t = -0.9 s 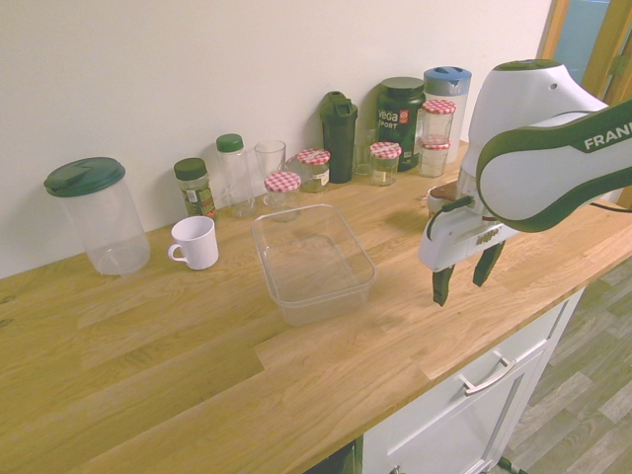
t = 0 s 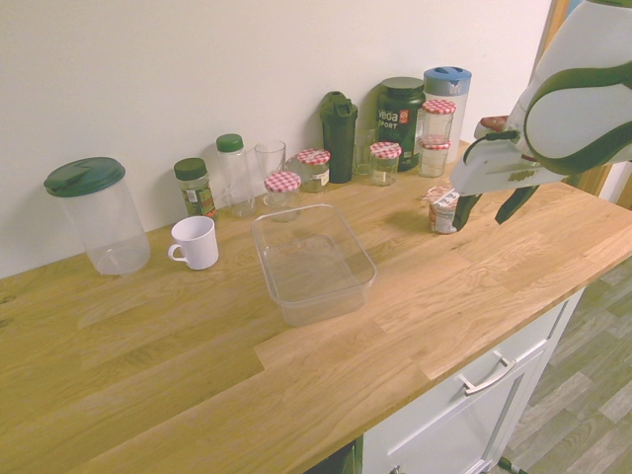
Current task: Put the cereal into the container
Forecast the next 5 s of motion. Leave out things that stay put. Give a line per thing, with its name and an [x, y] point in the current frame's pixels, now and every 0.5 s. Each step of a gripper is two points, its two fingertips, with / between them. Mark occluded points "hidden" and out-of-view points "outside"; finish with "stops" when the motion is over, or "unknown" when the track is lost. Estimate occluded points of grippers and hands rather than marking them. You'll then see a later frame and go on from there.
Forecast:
small cereal cup with foil lid: [446, 210] [446, 210] [446, 210] [444, 209] [442, 202] [440, 195] [439, 190] [438, 189] [437, 192] [436, 201] [409, 212]
Franka robot gripper: [457, 229]/[499, 221] [461, 208]/[503, 205] [450, 214]/[490, 211] [435, 210]/[474, 207] [427, 205]/[464, 203] [424, 200]/[460, 198] [423, 196]/[458, 193] [424, 195]/[455, 192] [424, 201]/[453, 196] [424, 213]/[454, 201] [398, 226]/[427, 206]

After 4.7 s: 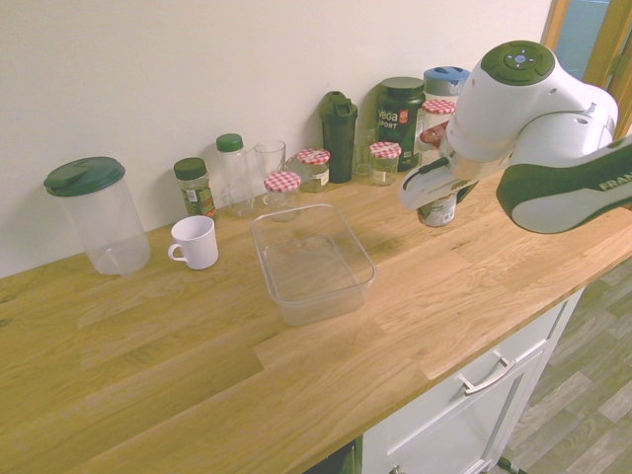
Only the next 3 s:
small cereal cup with foil lid: [436, 204] [396, 216] [355, 228] [343, 237] [348, 253] [349, 254] [344, 257]
Franka robot gripper: [425, 217]/[454, 202] [385, 231]/[413, 208] [345, 244]/[372, 214] [336, 255]/[357, 225] [342, 270]/[360, 241] stops

